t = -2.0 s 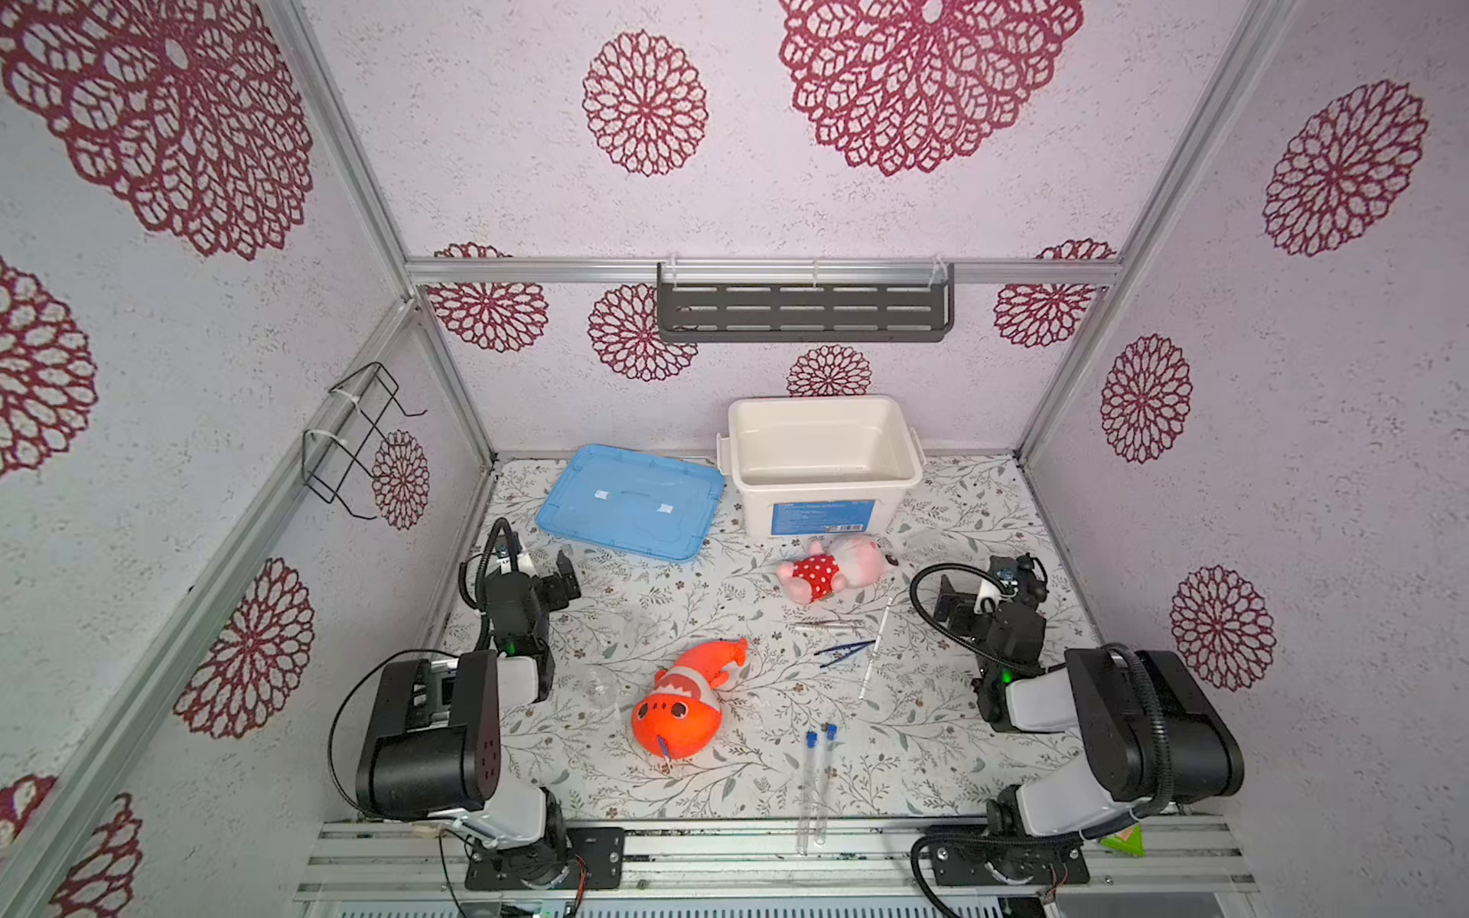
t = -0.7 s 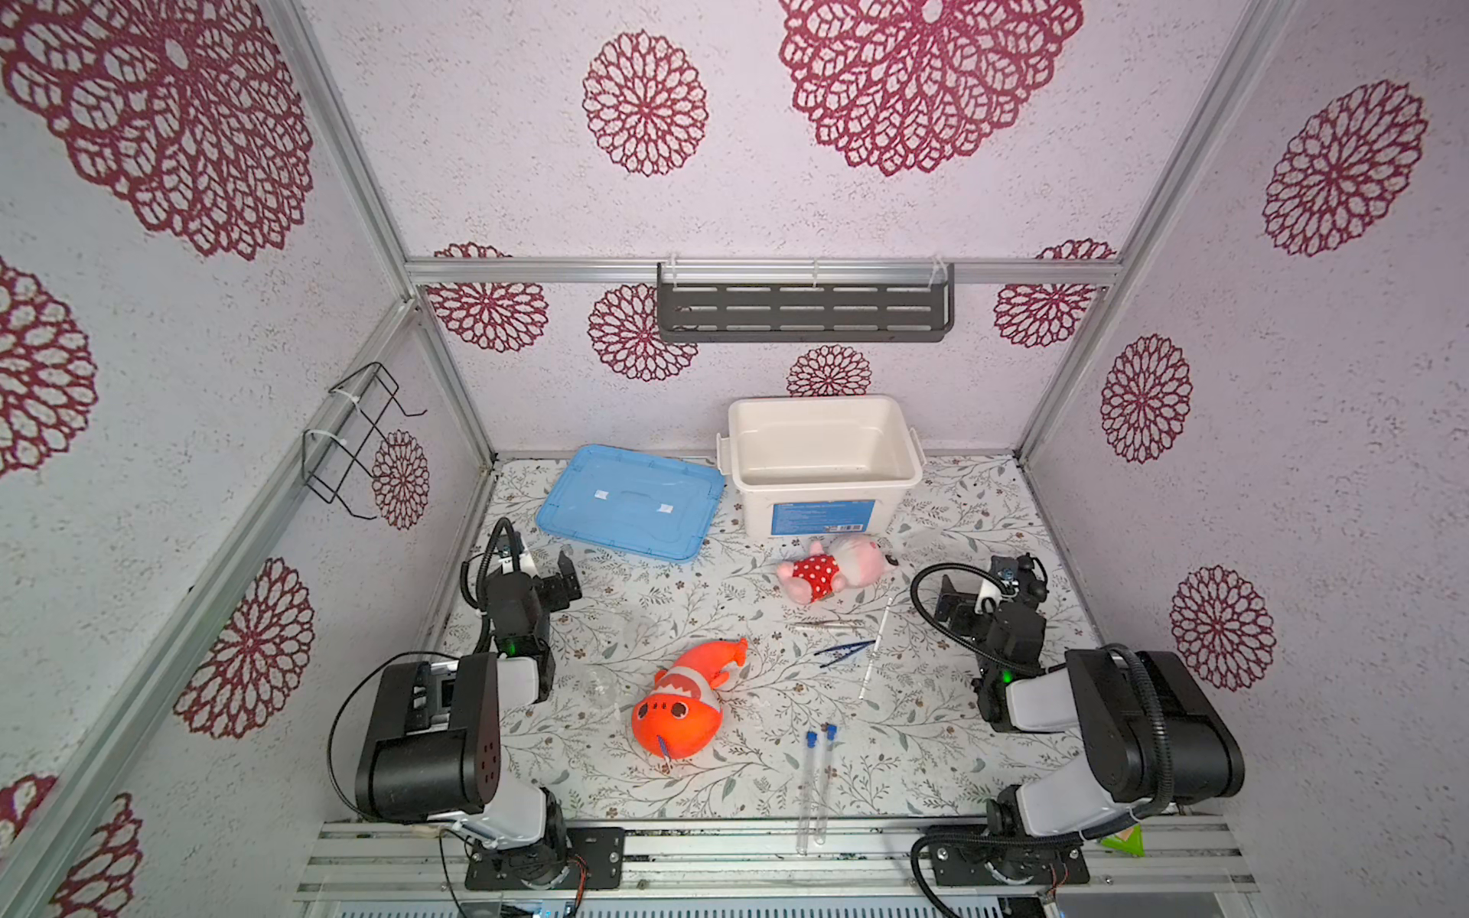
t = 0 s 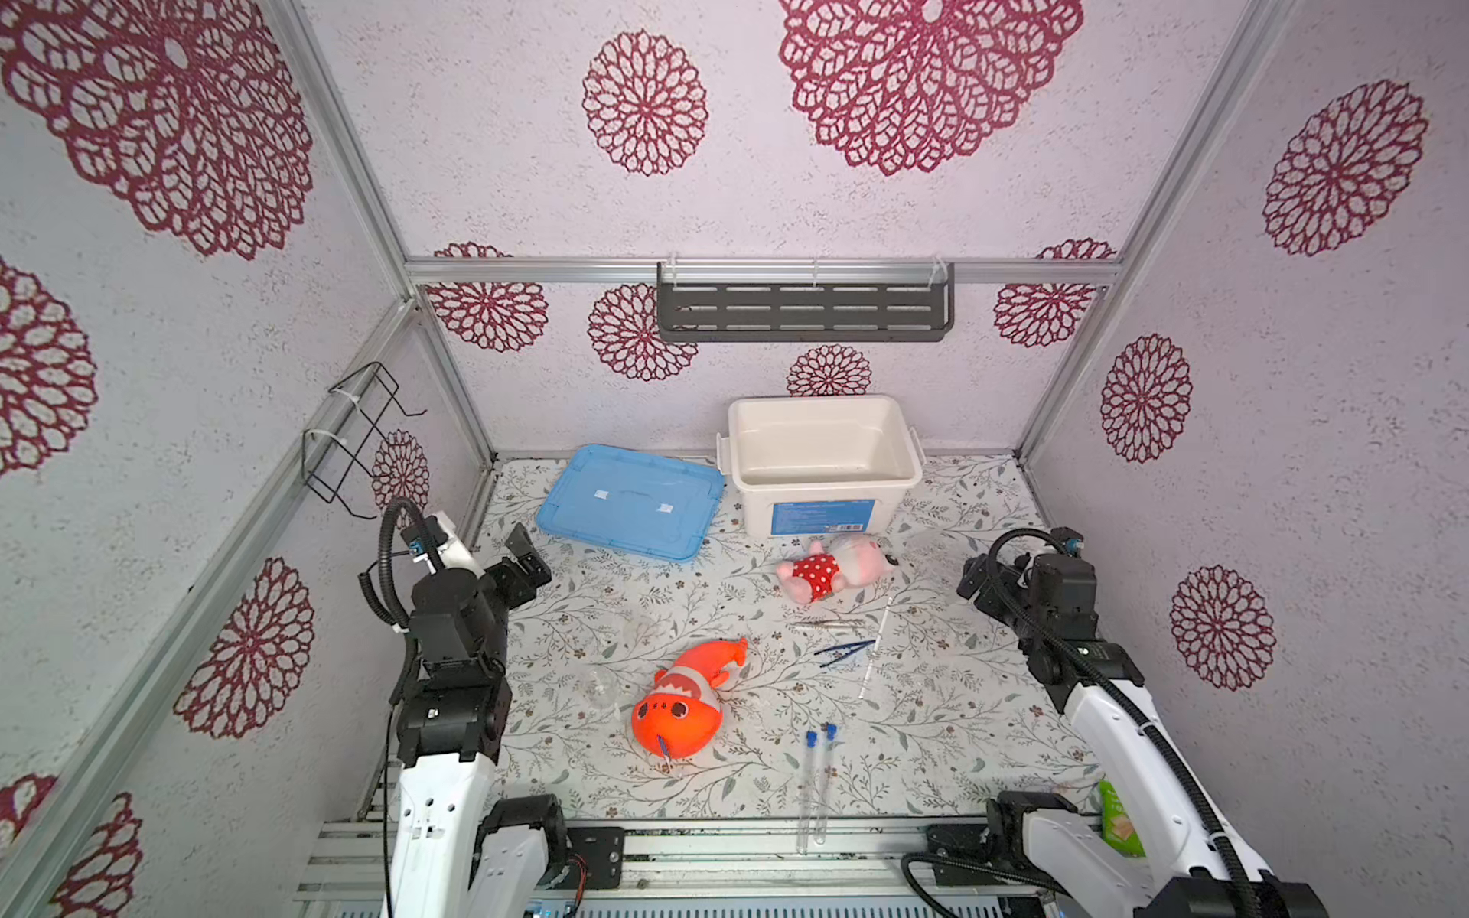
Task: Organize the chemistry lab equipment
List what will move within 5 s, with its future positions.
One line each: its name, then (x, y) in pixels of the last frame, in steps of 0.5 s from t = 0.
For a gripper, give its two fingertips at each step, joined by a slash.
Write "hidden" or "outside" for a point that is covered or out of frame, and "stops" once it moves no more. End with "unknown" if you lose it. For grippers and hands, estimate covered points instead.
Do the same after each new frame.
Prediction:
clear test tube with blue cap: (824, 783) (824, 783) (824, 783) (824, 783) (824, 783) (826, 783) (828, 783) (834, 787) (854, 777) (894, 755) (950, 697)
robot's left gripper: (458, 558)/(522, 528) (554, 560)/(615, 549) (681, 591)/(738, 606) (670, 596)/(729, 610) (635, 595)/(696, 597) (631, 604)/(691, 607) (628, 610)/(688, 612) (628, 612)/(689, 615) (629, 613)/(689, 615) (630, 612)/(691, 613) (636, 605)/(696, 605)
robot's right gripper: (969, 563)/(1022, 592) (975, 610)/(1033, 644) (946, 631)/(987, 665) (847, 710)/(885, 725) (818, 726)/(845, 732) (824, 732)/(841, 736) (833, 731)/(846, 734) (839, 736)/(856, 741) (844, 738)/(855, 741) (894, 730)/(904, 735) (957, 673)/(966, 678)

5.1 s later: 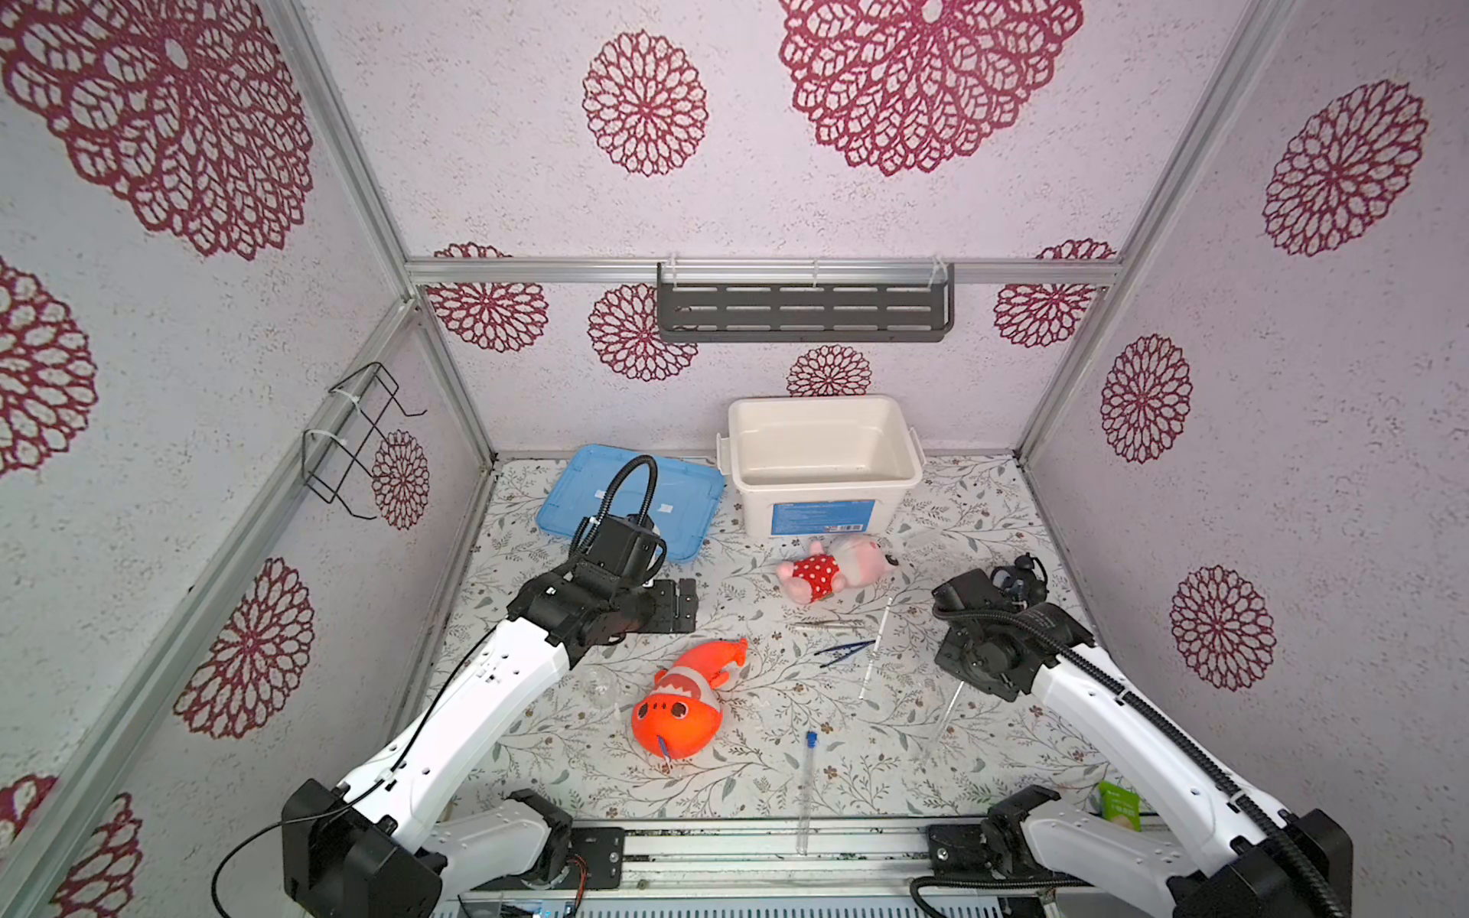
robot's left gripper: (636, 605)/(696, 604) (638, 600)/(698, 597) (622, 592)/(684, 583) (611, 594)/(671, 578) (609, 596)/(670, 580) (609, 600)/(670, 584) (610, 601)/(670, 584) (613, 603)/(673, 587) stops
robot's right gripper: (965, 664)/(974, 669) (1007, 587)/(1017, 591) (1012, 508)/(1021, 511) (1017, 496)/(1025, 499) (1007, 513)/(1014, 516) (1007, 507)/(1014, 510) (1007, 516)/(1014, 519) stops

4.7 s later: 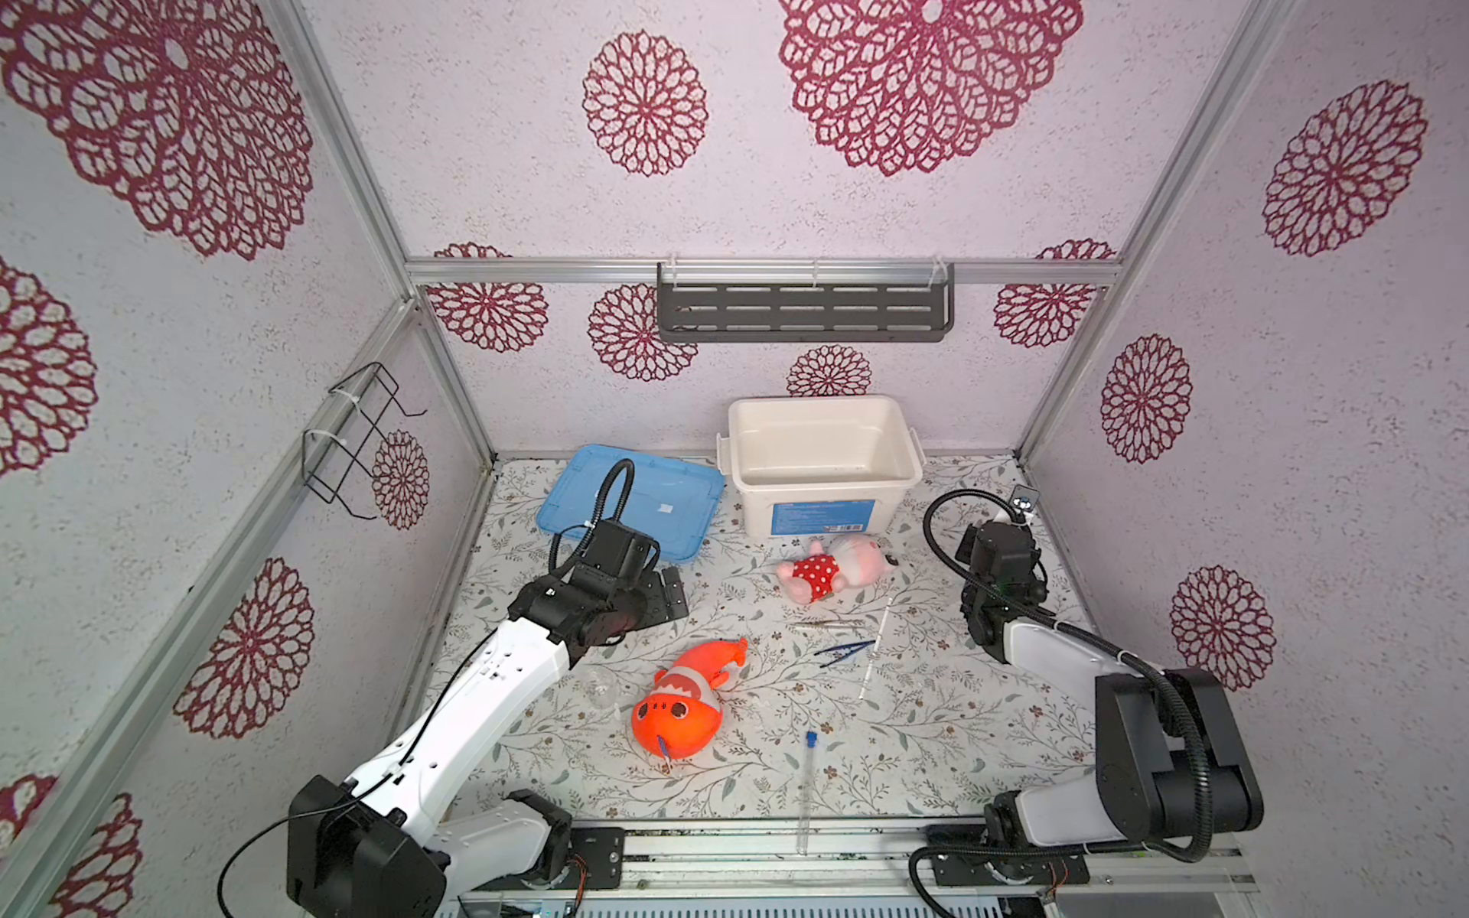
robot's left gripper: (622, 611)/(680, 593) (621, 613)/(679, 594) (622, 611)/(680, 592) (623, 612)/(681, 593) (624, 615)/(681, 595) (625, 616)/(682, 596) (612, 614)/(671, 597) (588, 610)/(652, 600) (600, 620)/(662, 606) stops
robot's right gripper: (1000, 521)/(1009, 524) (999, 527)/(1009, 531) (999, 532)/(1009, 535) (991, 535)/(1001, 538) (991, 543)/(1004, 546) (986, 543)/(1013, 550) (1007, 466)/(1056, 481) (919, 524)/(970, 530) (1004, 549)/(1034, 564) (999, 539)/(1018, 548) (1002, 525)/(1018, 532)

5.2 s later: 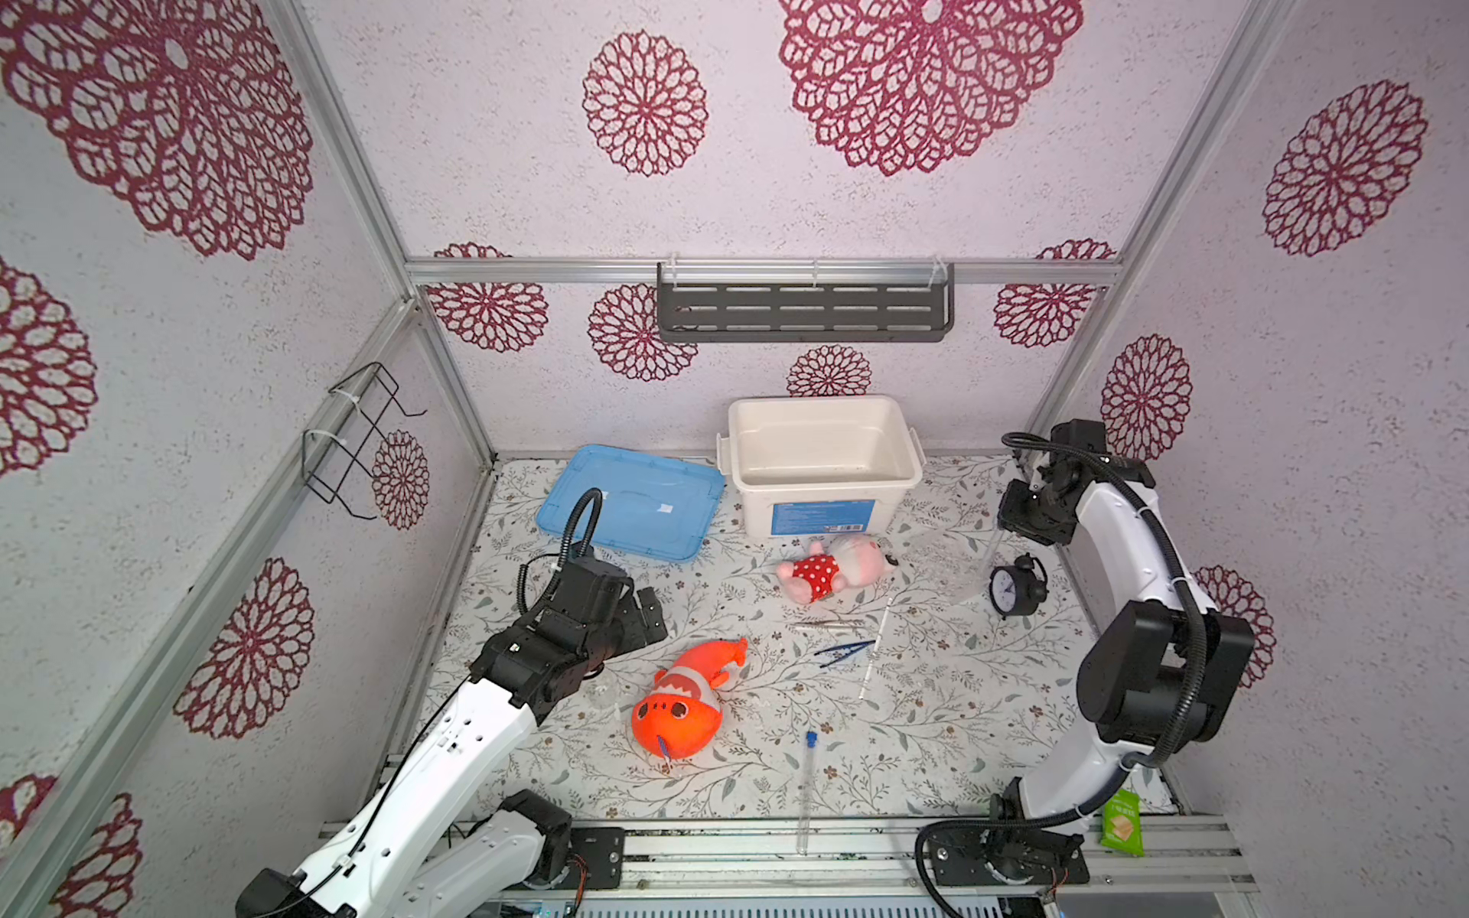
robot's right gripper: (1000, 522)/(1020, 530) (997, 514)/(1022, 524) (990, 524)/(1007, 530) (999, 522)/(1009, 525) (999, 524)/(1009, 527) (999, 524)/(1009, 527) (987, 524)/(998, 526) (991, 530)/(1004, 532) (984, 526)/(1014, 532) (947, 539)/(978, 547) (834, 687)/(864, 692)

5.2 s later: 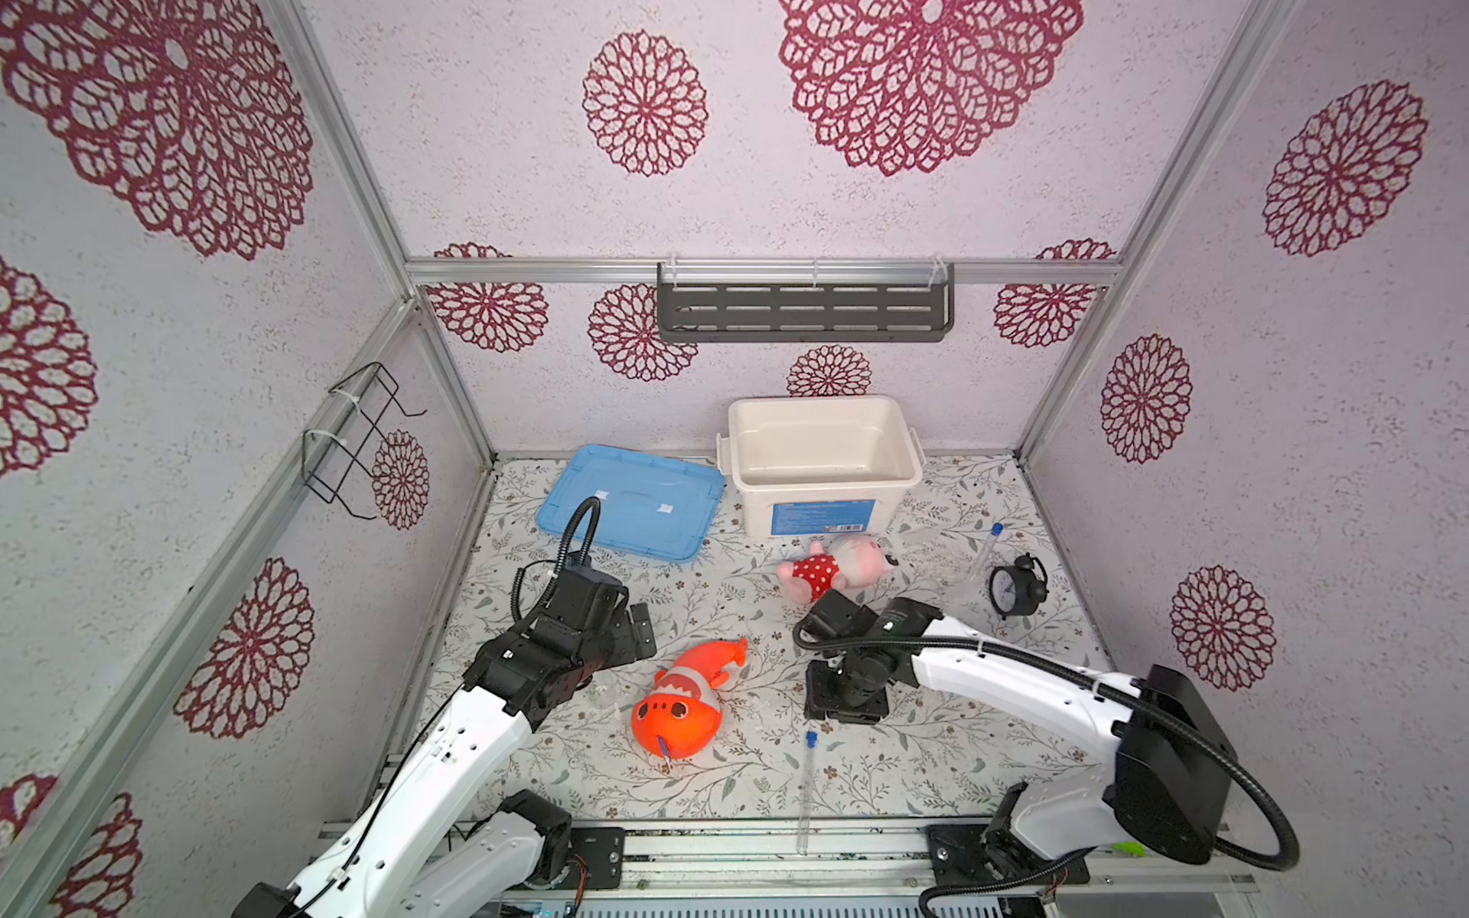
clear test tube with blue cap: (806, 792) (806, 792) (810, 792) (814, 792) (844, 711) hidden hidden hidden hidden hidden hidden
robot's left gripper: (585, 639)/(647, 623) (571, 647)/(634, 632) (572, 650)/(635, 636) (573, 650)/(635, 636) (578, 649)/(640, 635) (587, 635)/(648, 621) (601, 627)/(660, 610) (611, 618)/(669, 599) stops
robot's right gripper: (808, 713)/(839, 717) (796, 736)/(824, 740) (805, 745)/(823, 747) (809, 744)/(819, 745) (835, 674)/(845, 675) (940, 587)/(950, 591) (1003, 551)/(1013, 555) (994, 527)/(1003, 531) (983, 520)/(992, 523) (982, 525)/(990, 528) (977, 534)/(985, 537)

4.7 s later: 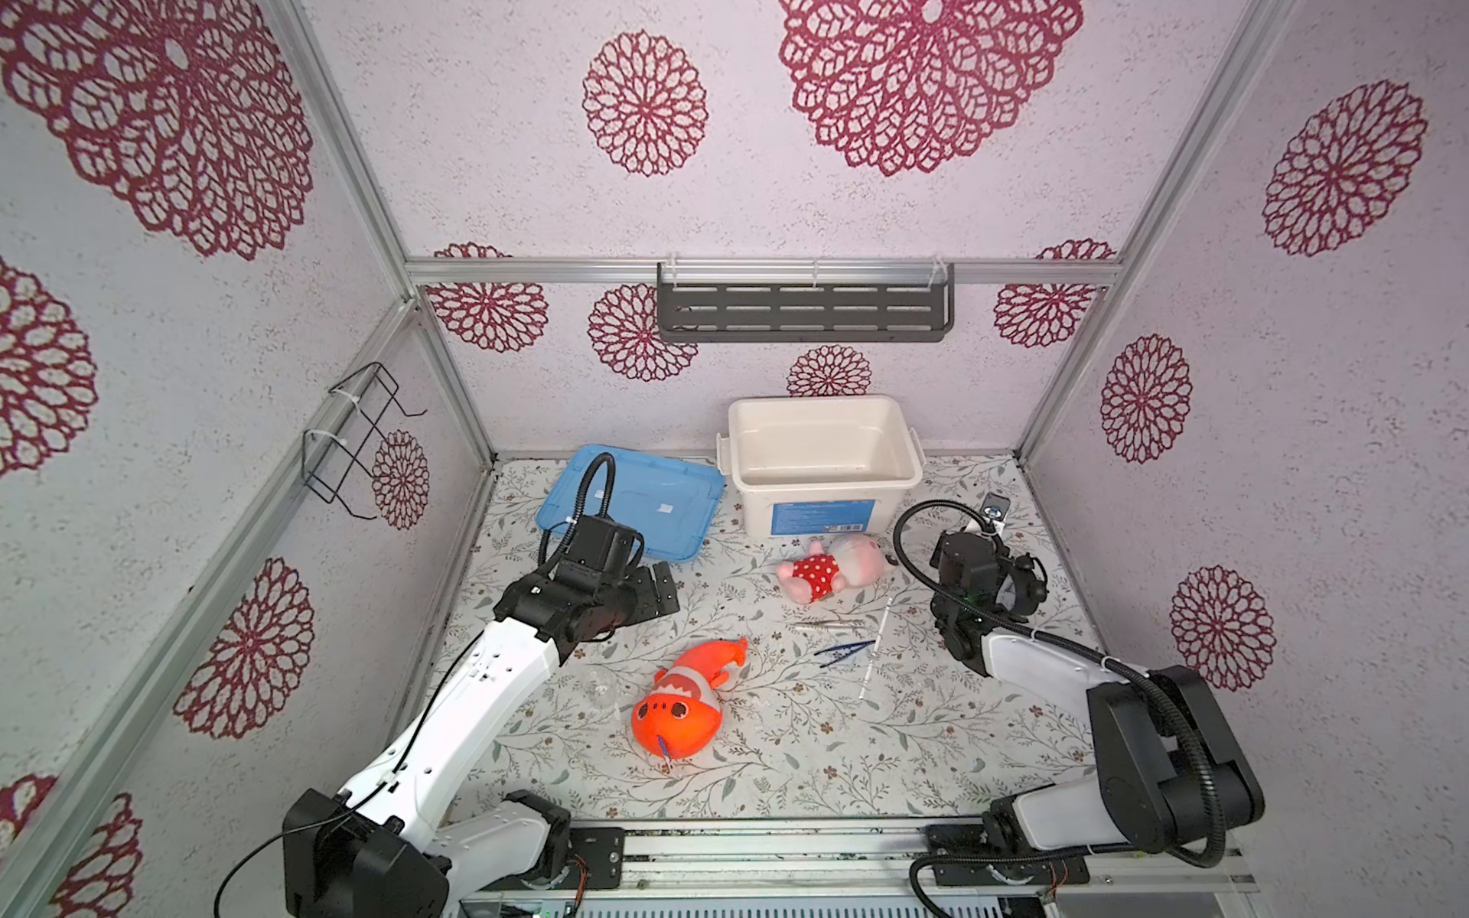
robot's right gripper: (979, 525)/(988, 528) (975, 538)/(984, 541) (977, 548)/(985, 551) (979, 560)/(990, 563) (974, 558)/(1000, 566) (991, 486)/(1038, 499) (968, 493)/(1011, 503) (979, 531)/(1002, 539) (970, 521)/(993, 528) (966, 527)/(988, 533) (963, 532)/(985, 538)

